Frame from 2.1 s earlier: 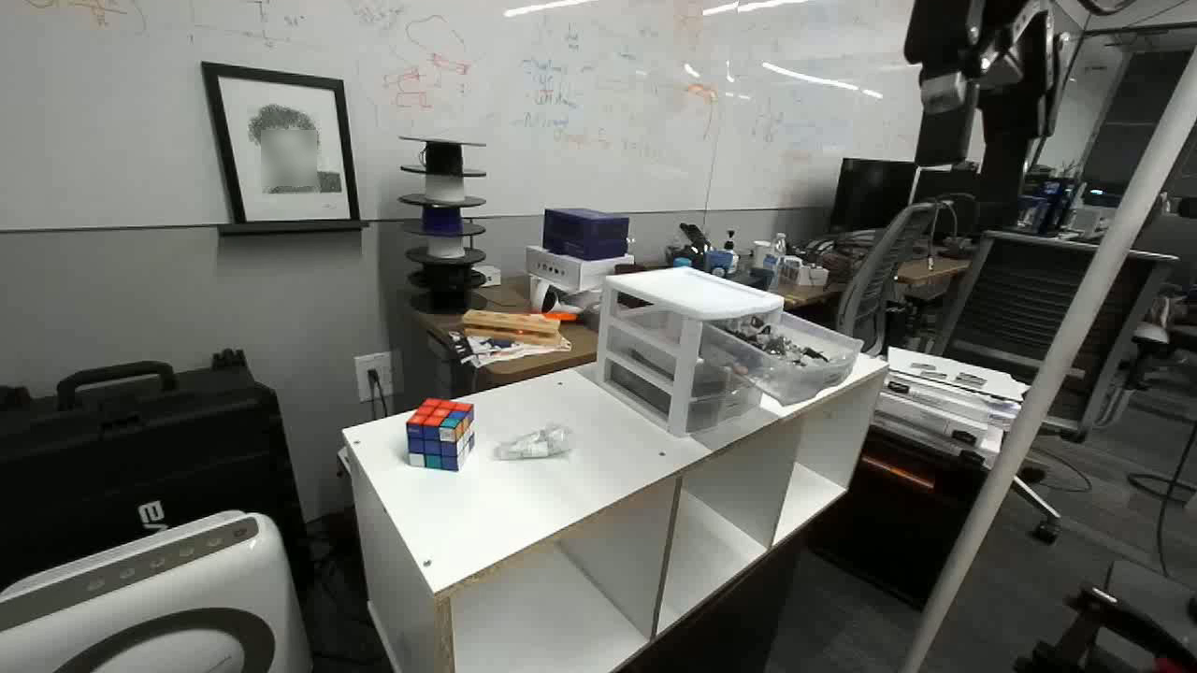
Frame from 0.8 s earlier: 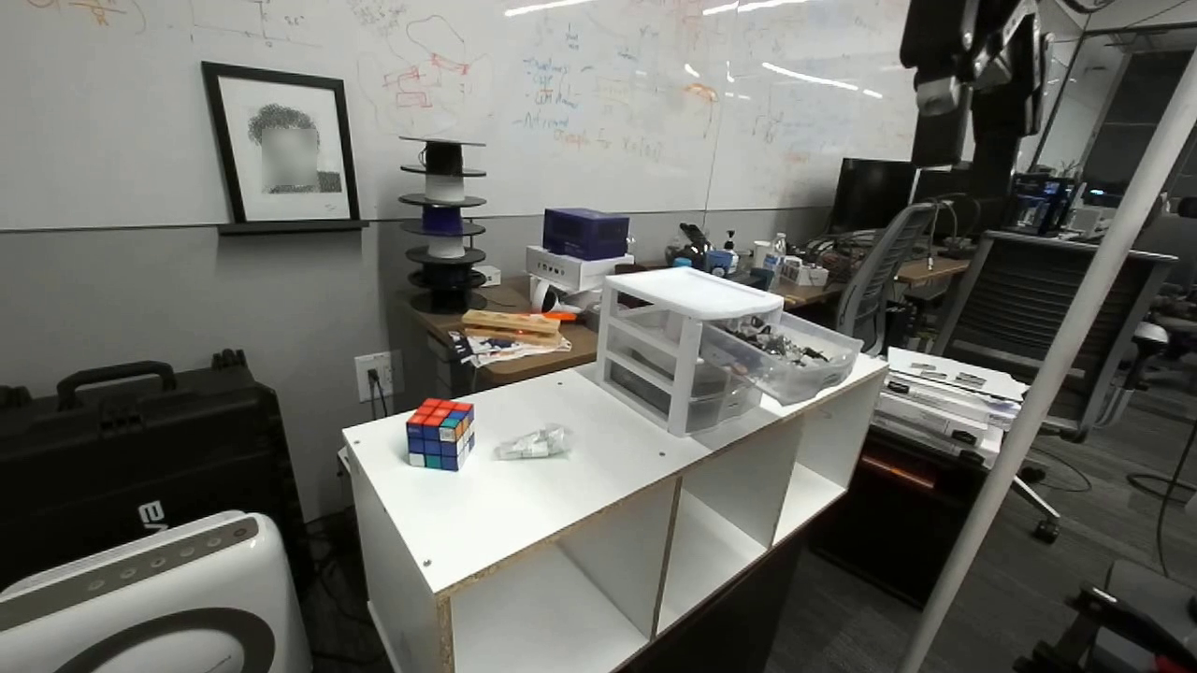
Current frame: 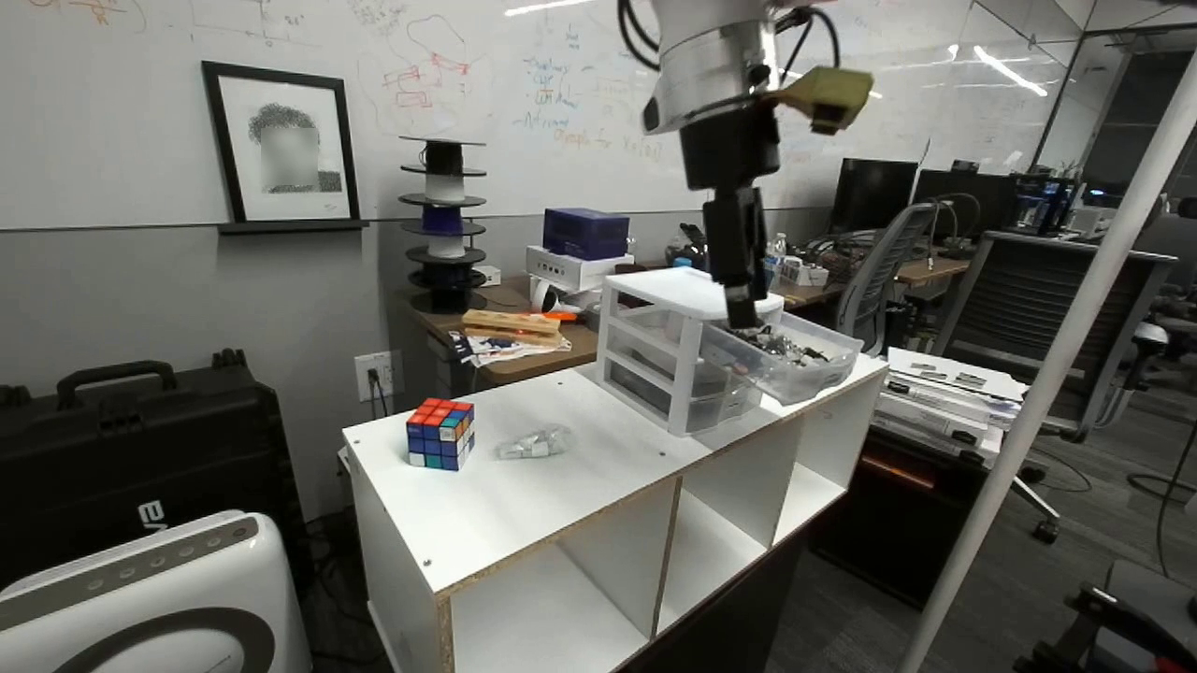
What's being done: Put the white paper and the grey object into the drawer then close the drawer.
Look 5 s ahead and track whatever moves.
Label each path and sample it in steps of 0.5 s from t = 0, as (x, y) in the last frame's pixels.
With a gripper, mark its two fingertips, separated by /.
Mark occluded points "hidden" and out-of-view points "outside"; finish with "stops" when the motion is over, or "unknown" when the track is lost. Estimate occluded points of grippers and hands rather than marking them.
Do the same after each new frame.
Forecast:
small clear plastic bag with grey-white contents: (535, 443) (535, 443) (535, 443) (535, 443) (535, 435) (539, 378) (542, 321) (592, 239) (754, 200) (839, 240) (827, 278)
gripper: (757, 299)/(746, 326) (645, 349)/(643, 391) (585, 385)/(585, 425) (554, 430)/(563, 466) (554, 446)/(563, 465) (549, 449)/(550, 452) (533, 382)/(535, 386) (611, 244)/(611, 246) (781, 204)/(781, 206) (883, 248)/(882, 249) (873, 308)/(871, 309)

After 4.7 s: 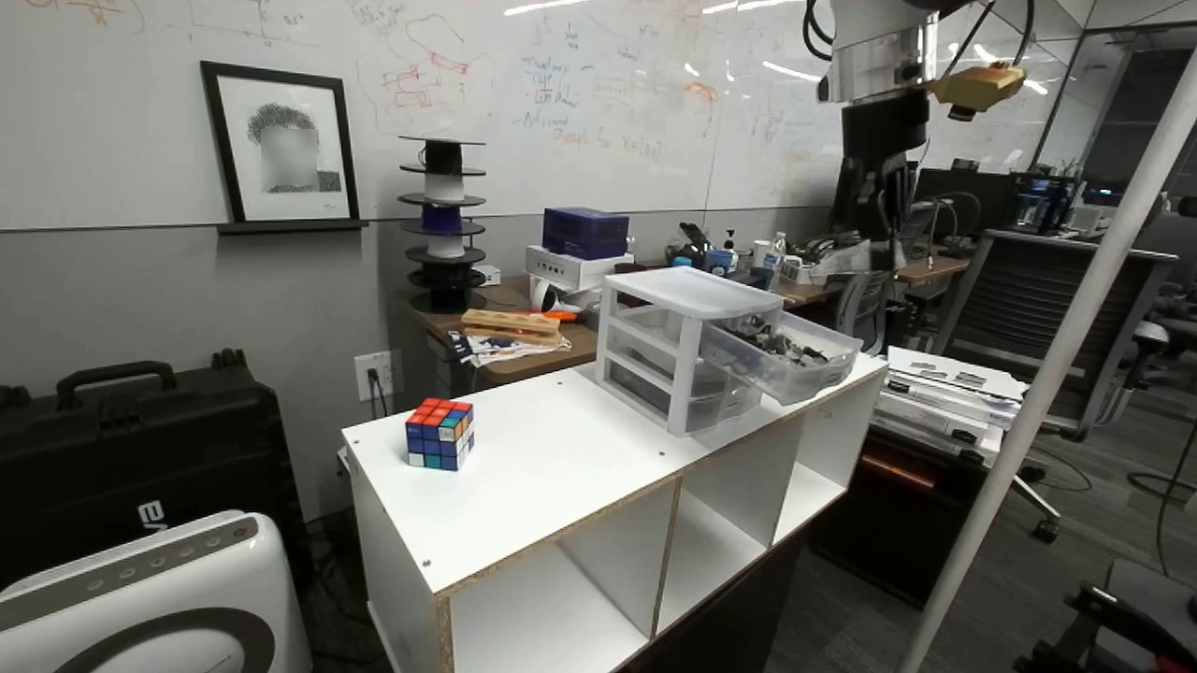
small clear plastic bag with grey-white contents: (857, 258) (811, 288) (769, 316) (763, 331) (769, 340) stops
gripper: (886, 266)/(885, 268) (857, 319)/(856, 321) (801, 323)/(799, 325) (784, 320)/(780, 327) (792, 271)/(778, 291) (856, 192)/(826, 198) (906, 186)/(861, 183) (877, 200)/(832, 201) (882, 238)/(833, 240) (888, 277)/(836, 266) (855, 322)/(808, 304)

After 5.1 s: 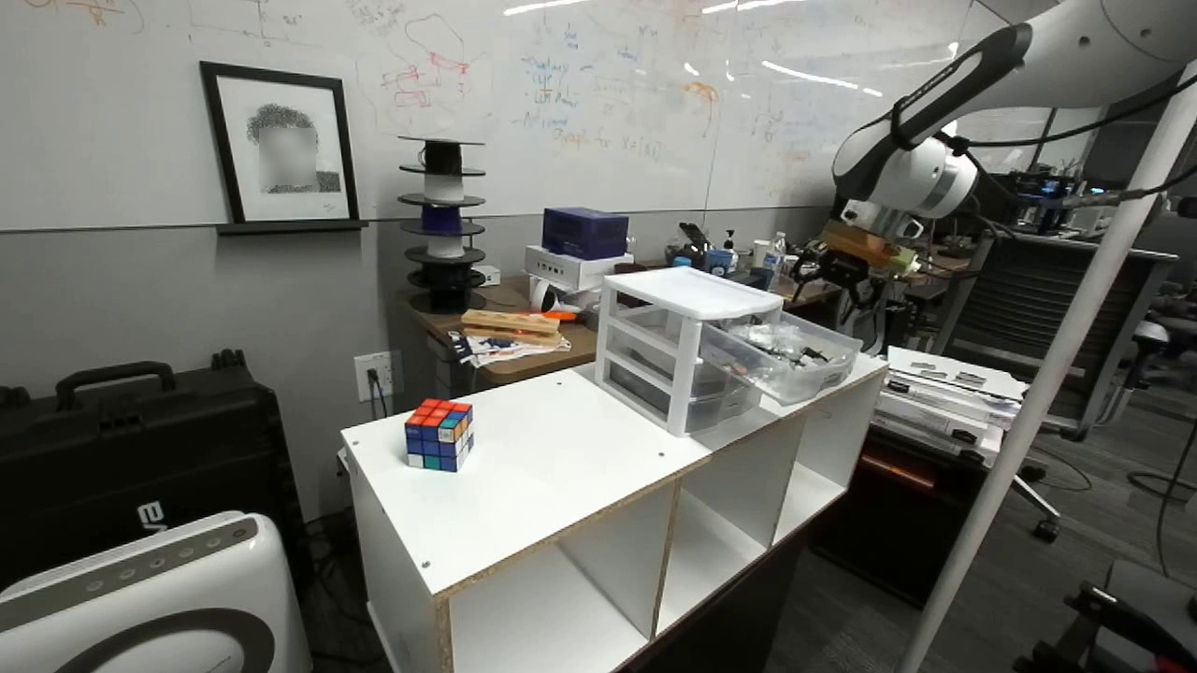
gripper: (842, 324)/(796, 304) (805, 331)/(764, 310) (801, 350)/(760, 327) (790, 359)/(751, 336) (786, 367)/(752, 346) (772, 360)/(761, 353) (767, 354)/(757, 348) (773, 302)/(760, 298) (803, 241)/(787, 240) (865, 181)/(846, 182) (869, 217)/(853, 218)

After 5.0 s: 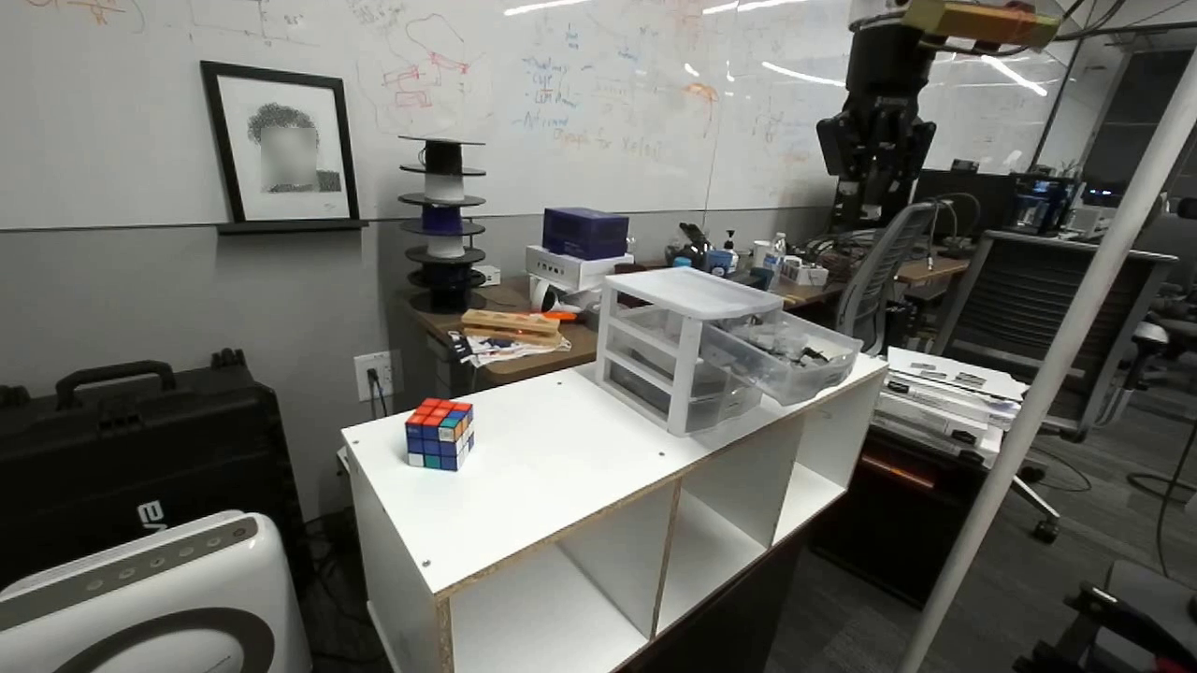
small clear plastic bag with grey-white contents: (769, 340) (769, 340) (769, 340) (769, 345) (769, 343) (769, 342) (769, 342) (769, 342) (765, 343) (757, 344) (732, 328)
clear plastic drawer: (780, 353) (780, 353) (780, 353) (780, 353) (780, 353) (780, 353) (780, 353) (780, 353) (776, 353) (766, 353) (741, 338)
gripper: (869, 217)/(853, 218) (820, 277)/(806, 279) (791, 336)/(778, 340) (795, 338)/(773, 347) (809, 281)/(768, 297) (860, 216)/(829, 232) (928, 293)/(908, 324) (941, 364)/(925, 398) (925, 360)/(910, 385) (869, 386)/(864, 398) (833, 367)/(831, 371)

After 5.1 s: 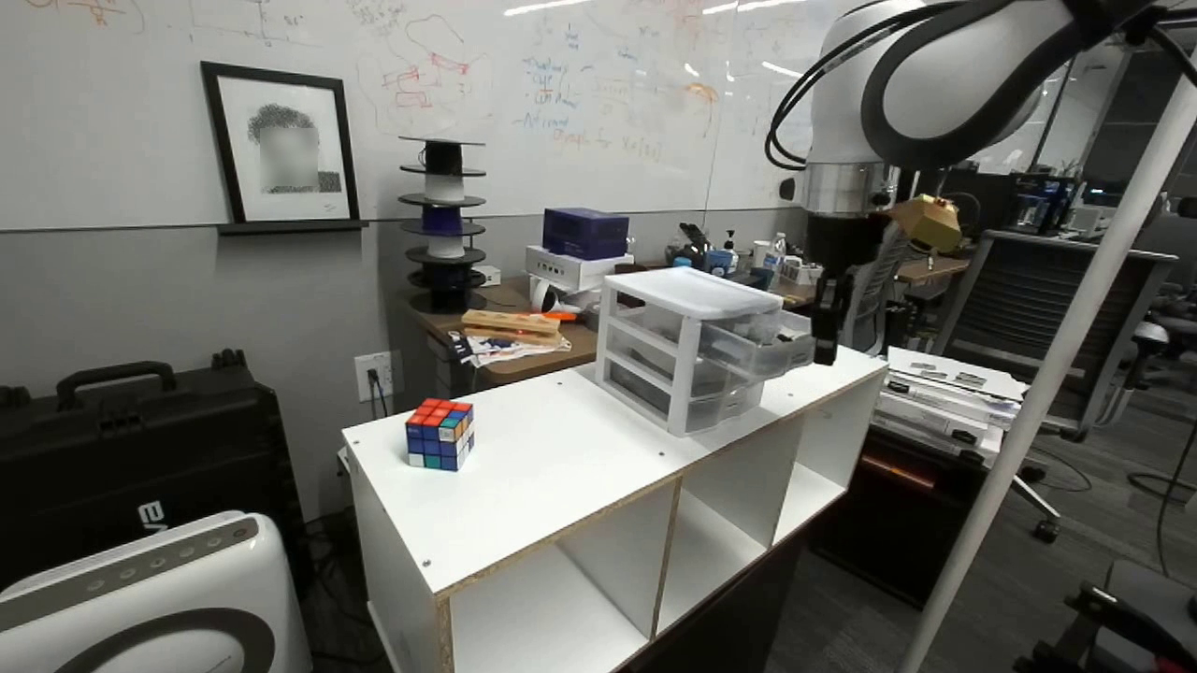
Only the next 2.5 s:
clear plastic drawer: (737, 335) (719, 327) (696, 318) stops
gripper: (826, 360)/(825, 364) (810, 343)/(808, 347) (786, 347)/(783, 350) (775, 347)/(771, 349) (797, 331)/(794, 333) (930, 217)/(927, 218)

